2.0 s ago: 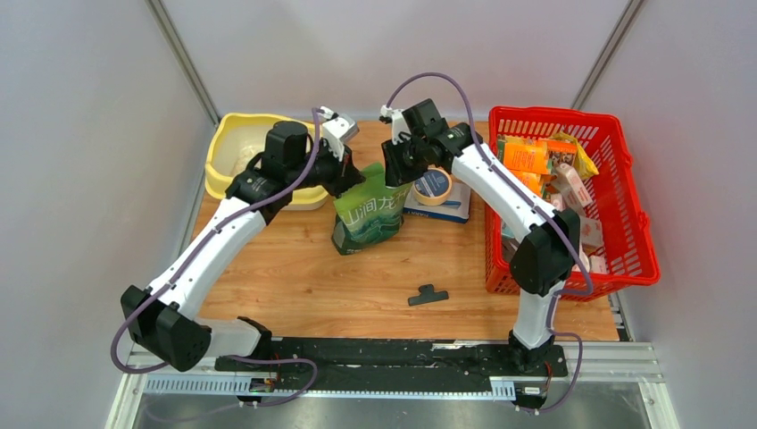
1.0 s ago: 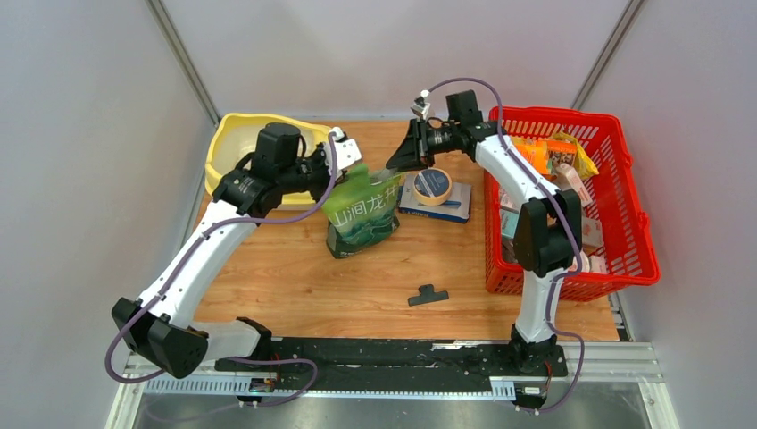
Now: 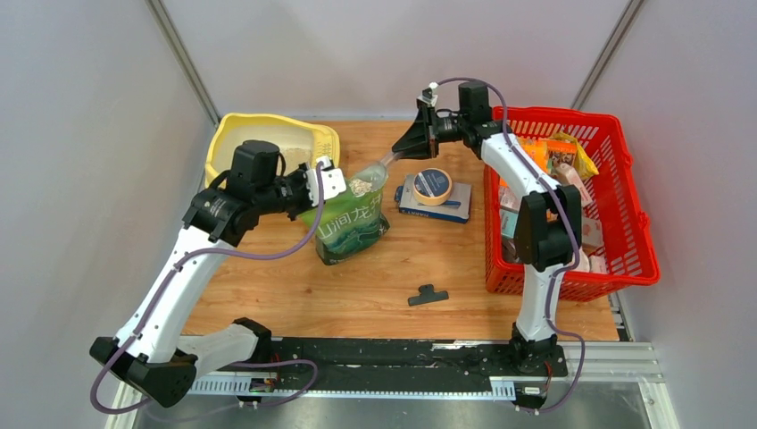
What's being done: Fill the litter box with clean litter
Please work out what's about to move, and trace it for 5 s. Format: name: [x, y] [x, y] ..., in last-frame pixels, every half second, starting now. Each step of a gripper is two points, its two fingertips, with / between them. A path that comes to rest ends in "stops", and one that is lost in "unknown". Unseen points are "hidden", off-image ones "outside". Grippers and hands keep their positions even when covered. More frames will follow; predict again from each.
green litter bag: [349, 220] [334, 222] [320, 224] [312, 224] [311, 223] [310, 223] [310, 222] [310, 222] [310, 222] [310, 222] [302, 226]
clear plastic scoop: [373, 174] [357, 171] [342, 168] [331, 158] [327, 149] [321, 141] [314, 136] [307, 130] [311, 132] [333, 141] [343, 144]
red basket of boxed goods: [569, 201] [566, 198] [564, 194] [563, 193] [561, 187] [563, 185] [568, 188] [573, 191] [571, 192] [564, 193] [564, 193]
robot's left gripper: [323, 193]/[323, 193] [308, 192]/[308, 192] [287, 190]/[287, 190] [279, 187]/[279, 187] [275, 183]/[275, 183] [271, 176]/[271, 176] [269, 179]/[269, 179] [270, 179]/[270, 179] [273, 181]/[273, 181] [276, 182]/[276, 182] [262, 194]/[262, 194]
robot's right gripper: [395, 148]/[396, 153] [381, 142]/[382, 146] [359, 143]/[360, 147] [354, 131]/[356, 134] [351, 125]/[353, 129] [347, 117]/[349, 121] [327, 88]/[330, 90] [325, 115]/[330, 115] [323, 121]/[328, 118] [349, 145]/[354, 142] [359, 137]/[364, 132]

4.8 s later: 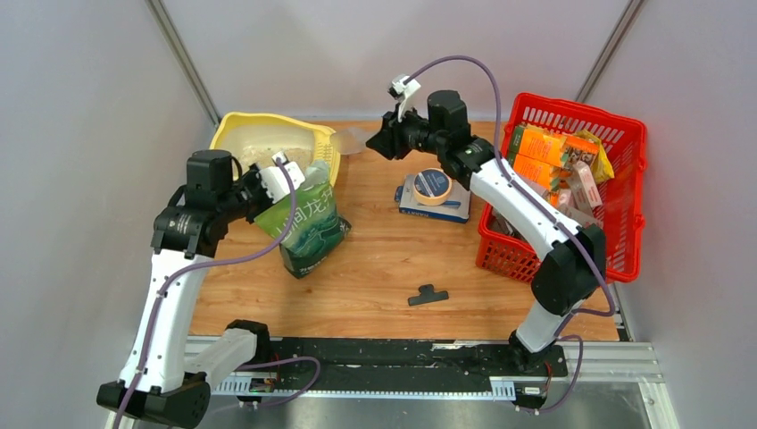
green litter bag: [307, 224] [290, 229] [281, 234] [282, 237] stops
clear plastic scoop: [351, 141] [328, 149] [314, 175] hidden hidden hidden hidden [304, 208] [309, 201] [311, 198] [321, 184]
robot's left gripper: [269, 189]/[269, 189] [253, 199]/[253, 199] [254, 201]/[254, 201] [256, 207]/[256, 207] [262, 206]/[262, 206] [266, 210]/[266, 210] [270, 208]/[270, 208] [265, 207]/[265, 207] [261, 210]/[261, 210] stops
robot's right gripper: [367, 144]/[371, 139] [346, 134]/[350, 131] [337, 172]/[340, 168] [325, 187]/[329, 181] [312, 203]/[318, 199] [304, 218]/[310, 215] [305, 218]/[309, 218] [319, 197]/[322, 200] [332, 183]/[334, 186] [337, 177]/[339, 181] [348, 161]/[351, 165]

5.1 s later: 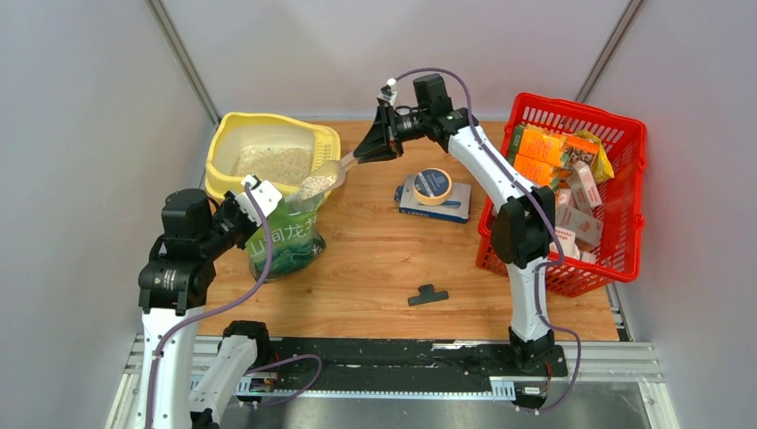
green litter bag: [285, 238] [285, 238] [286, 238] [286, 239] [287, 242] [289, 248] [289, 257] stops
clear plastic scoop: [324, 179] [325, 179] [310, 159] [301, 108] [304, 119] [307, 138] [307, 148] [324, 174] [335, 212] [328, 205] [322, 223]
robot's left gripper: [257, 208]/[257, 208] [257, 209]/[257, 209] [257, 215]/[257, 215] [254, 219]/[254, 219] [252, 225]/[252, 225] [254, 232]/[254, 232] [254, 245]/[254, 245] [254, 246]/[254, 246] [255, 240]/[255, 240] stops
robot's right gripper: [355, 156]/[357, 159] [354, 158]/[356, 163] [342, 142]/[344, 146] [331, 97]/[334, 98] [326, 136]/[330, 134] [323, 149]/[328, 145] [319, 144]/[323, 139] [350, 175]/[352, 168] [355, 211]/[354, 203] [351, 207]/[349, 198] [338, 220]/[337, 212]

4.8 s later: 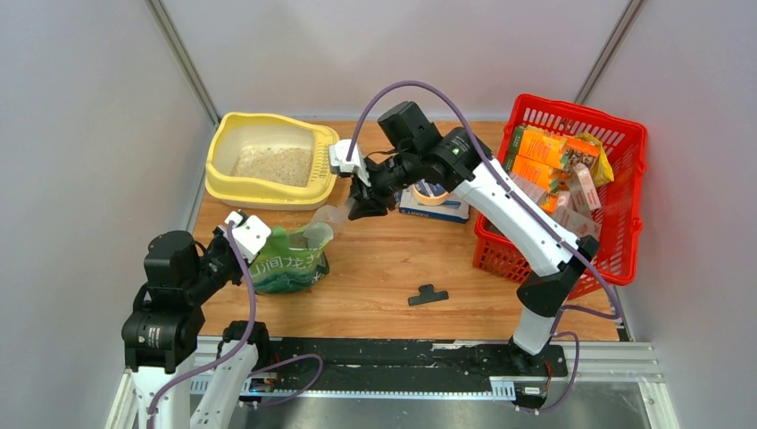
clear plastic scoop: [329, 218] [310, 233] [306, 237] [306, 244] hidden hidden hidden hidden [303, 233] [300, 224] [301, 217]
robot's left gripper: [257, 238]/[257, 238] [265, 239]/[265, 239] [271, 245]/[271, 245] [274, 244]/[274, 244] [276, 240]/[276, 240] [275, 237]/[275, 237] [275, 241]/[275, 241] [275, 240]/[275, 240] [266, 238]/[266, 238] [252, 238]/[252, 238] [248, 239]/[248, 239]
robot's right gripper: [349, 217]/[348, 209] [317, 232]/[320, 225] [311, 229]/[316, 224] [314, 240]/[318, 234] [307, 246]/[312, 241] [305, 247]/[310, 243] [304, 249]/[310, 245] [297, 251]/[301, 249] [317, 218]/[320, 219] [318, 199]/[321, 201] [322, 191]/[323, 194]

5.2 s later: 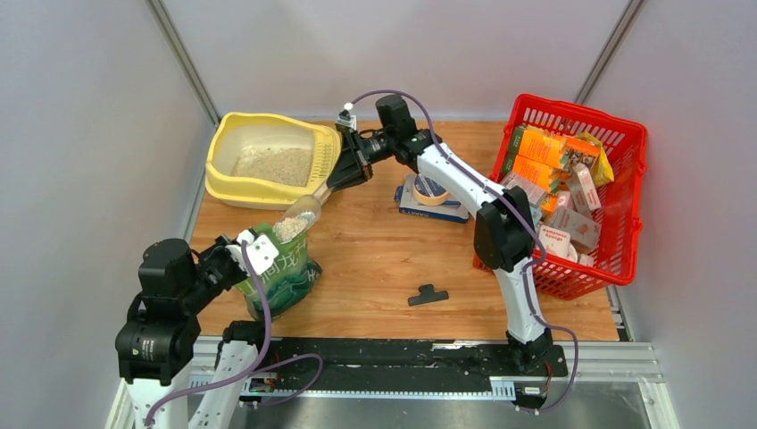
clear plastic scoop: [302, 214] [308, 206] [306, 202] [305, 199] [304, 191] [301, 185] [295, 176] [286, 156] [283, 139] [286, 130] [295, 124]
robot's right gripper: [329, 184]/[330, 187] [336, 177]/[337, 181] [333, 174]/[335, 178] [333, 171]/[334, 175] [331, 164]/[333, 168] [329, 160]/[330, 164] [325, 153]/[327, 158] [320, 132]/[322, 136] [318, 121]/[320, 125] [319, 119]/[321, 123] [323, 118]/[327, 121]

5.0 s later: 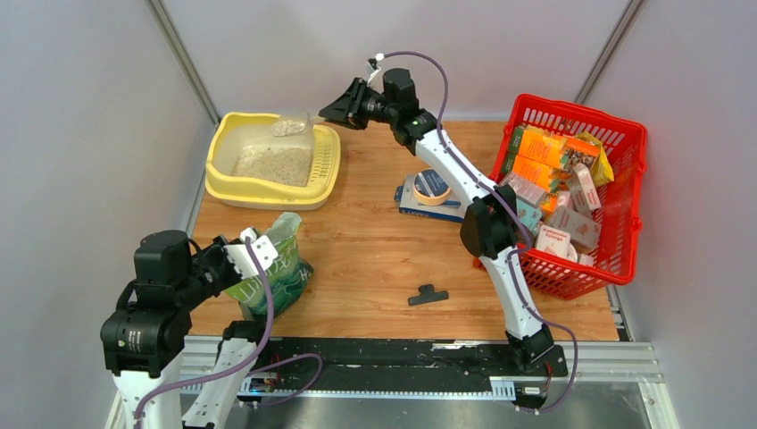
clear plastic scoop: [296, 123] [304, 130] [305, 143] [311, 141] [317, 141] [331, 158] [373, 179] [392, 215] [399, 232] [405, 231] [412, 230]
robot's left gripper: [237, 249]/[237, 249] [237, 251]/[237, 251] [238, 254]/[238, 254] [241, 255]/[241, 255] [246, 253]/[246, 253] [254, 247]/[254, 247] [262, 236]/[262, 236] [265, 231]/[265, 231] [267, 230]/[267, 230] [281, 228]/[281, 228] [315, 169]/[315, 169]
robot's right gripper: [324, 118]/[327, 121] [326, 124]/[331, 126] [323, 141]/[328, 141] [326, 139]/[331, 138] [330, 138]/[335, 137] [341, 151]/[346, 150] [387, 179]/[390, 174] [401, 202]/[403, 198] [412, 212]/[418, 208] [416, 187]/[430, 179] [394, 186]/[409, 173]

